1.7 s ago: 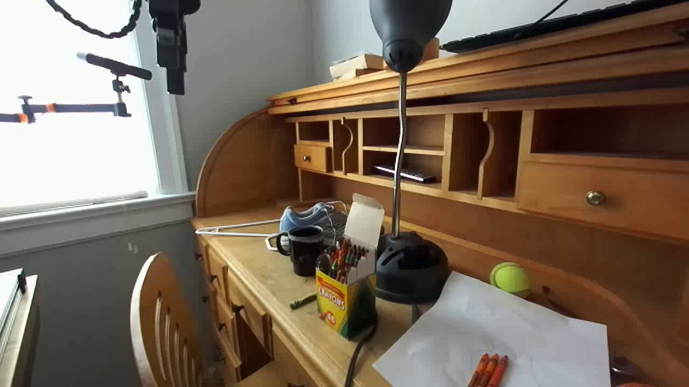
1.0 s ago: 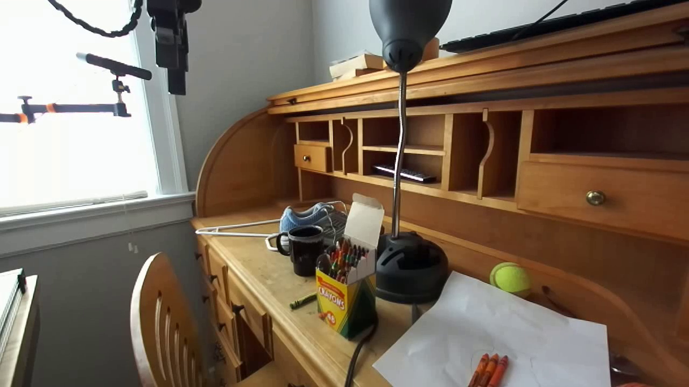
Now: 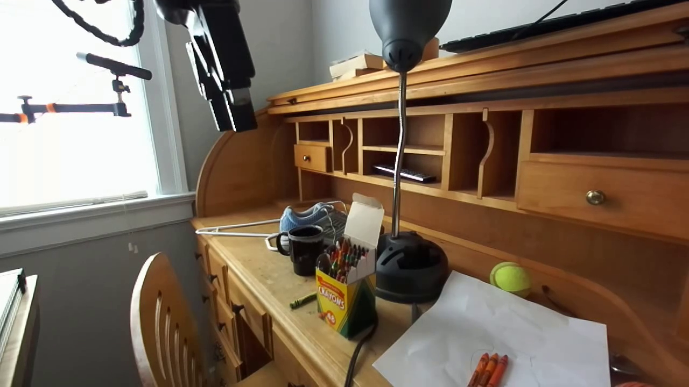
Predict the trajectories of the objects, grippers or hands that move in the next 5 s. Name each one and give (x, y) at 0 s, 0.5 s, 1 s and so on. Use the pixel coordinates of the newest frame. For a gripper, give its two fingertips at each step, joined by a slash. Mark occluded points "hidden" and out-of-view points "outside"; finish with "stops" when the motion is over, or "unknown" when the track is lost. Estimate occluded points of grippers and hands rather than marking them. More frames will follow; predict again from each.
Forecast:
gripper: (247, 130)/(229, 131) (272, 173)/(244, 166) (319, 208)/(284, 197) (341, 233)/(305, 218) (341, 254)/(305, 237) (343, 269)/(311, 252) (350, 268)/(319, 253) (351, 267)/(324, 254) (351, 267)/(324, 254) (347, 271)/(321, 258) (342, 276)/(318, 262)

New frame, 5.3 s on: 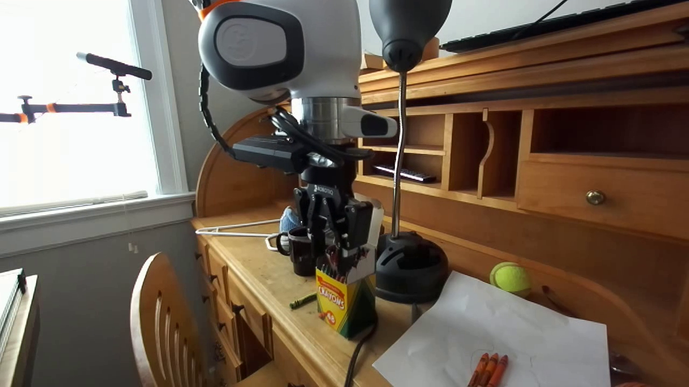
gripper: (345, 271)/(320, 258) (338, 265)/(317, 252) (325, 277)/(310, 263) (320, 278)/(312, 266) (327, 274)/(318, 260) (331, 271)/(324, 256) (334, 267)/(324, 245) (329, 274)/(324, 258) stops

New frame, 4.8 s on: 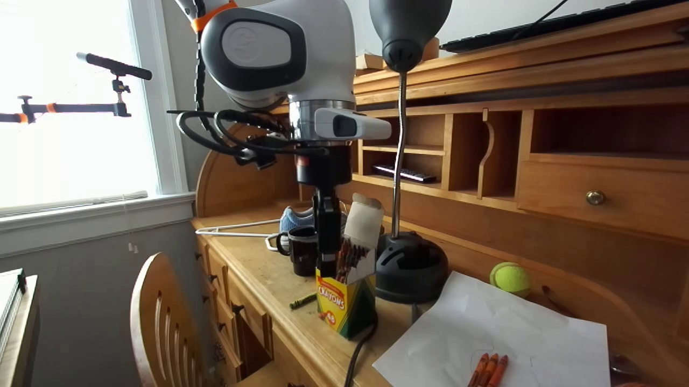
gripper: (329, 276)/(326, 263) (328, 280)/(325, 266) (330, 280)/(327, 268) (330, 280)/(328, 273) (332, 279)/(331, 277) (335, 280)/(334, 278) (340, 276)/(340, 275) (346, 267)/(346, 265) (350, 258)/(350, 257) stops

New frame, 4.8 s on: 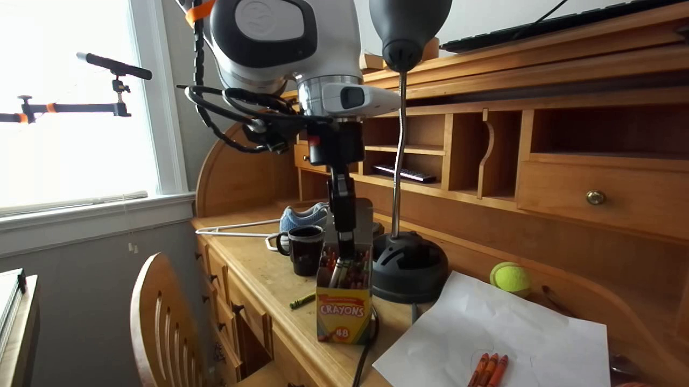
small metal tongs: (338, 285) (337, 263) (335, 240) (333, 219) (316, 221) (300, 223) (301, 218) (309, 209) (308, 210) (306, 217) (304, 228)
gripper: (348, 257)/(348, 256) (352, 247)/(351, 246) (360, 209)/(359, 209) (339, 187)/(339, 187) (306, 181)/(305, 181) (297, 188)/(296, 189) (308, 202)/(307, 202) (314, 185)/(313, 185) (309, 184)/(307, 184) (308, 191)/(307, 191) (305, 207)/(304, 206)

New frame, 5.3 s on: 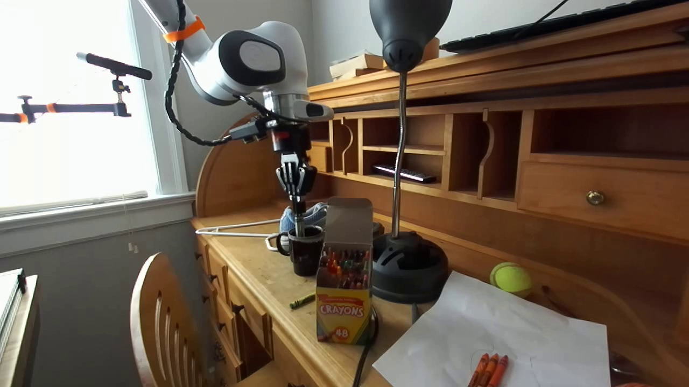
small metal tongs: (300, 234) (304, 244) (305, 248) (306, 248) (307, 248) (307, 248) (307, 248) (307, 248) (307, 248) hidden hidden
gripper: (301, 214)/(300, 213) (298, 221)/(296, 220) (304, 220)/(290, 216) (276, 217)/(256, 209) (255, 217)/(234, 207) (255, 217)/(234, 208) (263, 238)/(242, 226) (260, 263)/(237, 249) (282, 286)/(257, 272) (306, 294)/(281, 279) (319, 297)/(295, 282)

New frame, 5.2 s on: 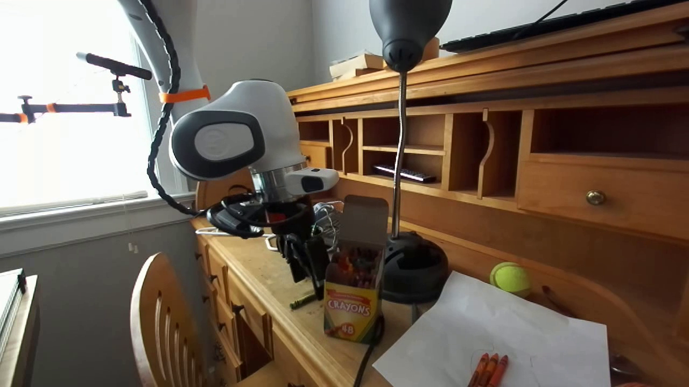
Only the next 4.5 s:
gripper: (323, 297)/(300, 282) (333, 298)/(310, 282) (339, 299)/(315, 285) (341, 298)/(317, 284) (341, 296)/(320, 284) (340, 294)/(330, 287) (341, 292)/(333, 288) (342, 293)/(322, 280) (337, 291)/(324, 281) (330, 289)/(328, 287)

